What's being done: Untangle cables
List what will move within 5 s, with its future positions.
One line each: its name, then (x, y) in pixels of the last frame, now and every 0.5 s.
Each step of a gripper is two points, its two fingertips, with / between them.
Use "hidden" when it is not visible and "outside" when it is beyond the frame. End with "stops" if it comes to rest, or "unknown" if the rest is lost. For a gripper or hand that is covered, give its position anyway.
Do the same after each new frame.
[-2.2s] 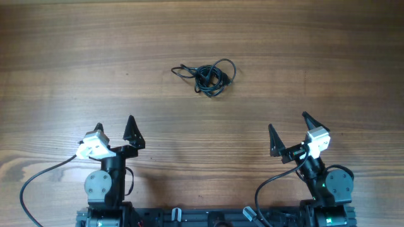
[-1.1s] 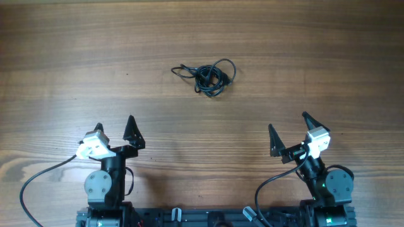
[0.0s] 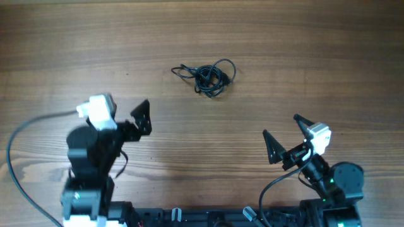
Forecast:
tangled black cables: (208, 78) (208, 78) (208, 78) (208, 78) (208, 77) (208, 77) (216, 80) (223, 84) (227, 86) (233, 83) (238, 83)
robot's left gripper: (116, 105)/(146, 102) (123, 64)/(157, 60) (147, 60)/(176, 57) (171, 70)/(197, 56) (191, 75)/(201, 68) (195, 74)/(195, 74) (208, 62)/(208, 62) (220, 74)/(220, 74) (220, 73)/(220, 73) (219, 72)/(219, 72) (225, 72)/(225, 72)
robot's right gripper: (265, 131)/(294, 116) (262, 100)/(290, 91) (248, 86)/(269, 88) (248, 86)/(269, 88) (248, 86)/(269, 89) (248, 86)/(270, 89) (249, 80)/(269, 82) (249, 84)/(260, 83) (251, 84)/(255, 84) (262, 76)/(262, 76) (287, 99)/(287, 99)

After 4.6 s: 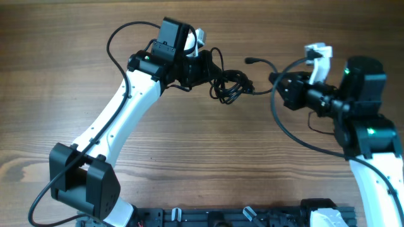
tangled black cables: (235, 82) (239, 83) (235, 77) (231, 71) (236, 73) (240, 73) (244, 76) (246, 79) (248, 81) stops
robot's left gripper: (219, 73)/(220, 72) (225, 70)/(226, 70) (226, 60)/(226, 60) (222, 59)/(222, 58) (225, 61)/(225, 61) (231, 65)/(232, 65) (226, 61)/(228, 57) (238, 71)/(242, 69) (234, 74)/(244, 66) (243, 80)/(251, 70) (249, 76)/(250, 75)
robot's right gripper: (272, 76)/(272, 76) (280, 101)/(281, 102) (256, 89)/(271, 100) (262, 75)/(277, 87) (241, 78)/(256, 88) (245, 72)/(250, 76) (246, 73)/(249, 75) (248, 73)/(251, 75) (248, 74)/(252, 76) stops

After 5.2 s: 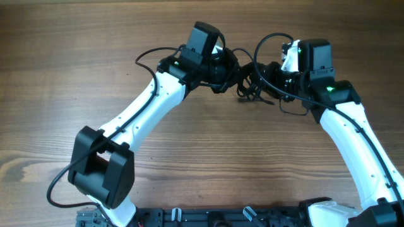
tangled black cables: (250, 81) (244, 76) (236, 61) (246, 82) (246, 82) (244, 80) (235, 71) (229, 67) (227, 70) (246, 82) (256, 96)
robot's left gripper: (248, 74)/(248, 74) (228, 63)/(228, 63) (211, 32)/(211, 32) (195, 42)/(197, 39) (225, 95)/(239, 84) (236, 80)/(236, 80) (196, 41)/(196, 41) (190, 35)/(190, 35) (187, 42)/(187, 42) (195, 65)/(203, 61) (199, 68)/(209, 65)
robot's right gripper: (252, 77)/(256, 79) (253, 79)/(256, 81) (248, 72)/(251, 74) (256, 86)/(259, 89) (256, 86)/(259, 88) (256, 87)/(259, 89) (248, 81)/(251, 83) (244, 79)/(247, 81) (246, 79)/(249, 81) (256, 85)/(259, 87) (248, 81)/(271, 94)

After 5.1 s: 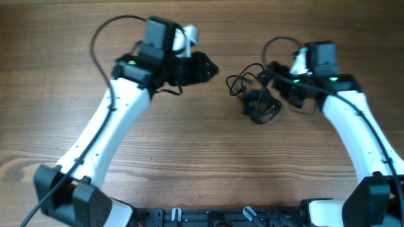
tangled black cables: (257, 98) (258, 98) (255, 99) (251, 97) (246, 75) (231, 63) (228, 64) (233, 64) (244, 65) (256, 65) (268, 63)
robot's left gripper: (208, 73)/(218, 70) (255, 110)/(273, 119) (255, 102)/(274, 114) (264, 111)/(266, 112) (258, 75)/(259, 76) (236, 59)/(236, 59) (235, 54)/(235, 53) (234, 53)/(235, 52) (237, 55)/(238, 54) (238, 55)/(239, 54) (240, 57)/(241, 56)
robot's right gripper: (259, 77)/(281, 92) (289, 74)/(309, 92) (289, 76)/(308, 94) (289, 76)/(308, 94) (284, 70)/(302, 87) (261, 58)/(265, 64) (234, 56)/(241, 63) (232, 58)/(233, 59) (262, 47)/(263, 47) (331, 44)/(331, 44) (363, 53)/(363, 53)

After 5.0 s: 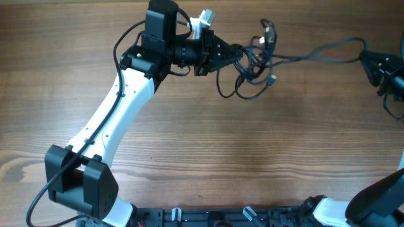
tangled black cables: (268, 63) (248, 72) (244, 77) (243, 77) (245, 77) (245, 76) (252, 72) (265, 66) (254, 79) (240, 89) (236, 89)
robot's left gripper: (240, 57)/(241, 56) (238, 56)/(239, 55) (240, 58)/(240, 58) (240, 59)/(241, 58) (240, 59)/(241, 58) (240, 58)/(240, 57) (240, 58)/(240, 57) (242, 59)/(242, 58) (241, 59)/(242, 58) (223, 71)/(223, 71) (225, 72)/(225, 72)
robot's right gripper: (363, 54)/(363, 55) (349, 69)/(353, 85) (257, 56)/(266, 55) (244, 66)/(249, 66) (306, 49)/(306, 49) (261, 62)/(269, 63) (260, 60)/(261, 60) (331, 54)/(331, 55) (323, 59)/(328, 70) (246, 74)/(256, 72) (231, 79)/(238, 76)

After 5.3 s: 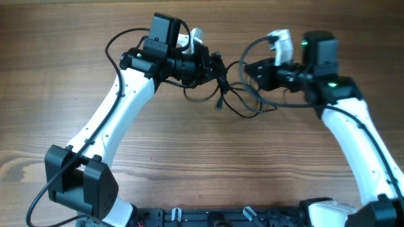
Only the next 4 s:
tangled black cables: (233, 89) (255, 89) (263, 94) (249, 100) (206, 89) (197, 99) stops
robot's left gripper: (225, 72)/(225, 72) (227, 73)/(227, 73) (231, 75)/(231, 75) (195, 80)/(196, 80) (173, 58)/(186, 55) (160, 75)/(186, 70) (174, 88)/(191, 86) (178, 92)/(188, 91) (183, 84)/(184, 84)
robot's right gripper: (248, 67)/(250, 67) (337, 57)/(337, 57) (353, 69)/(353, 69) (336, 72)/(336, 72) (275, 67)/(278, 69) (269, 74)/(289, 82) (273, 79)/(295, 86) stops

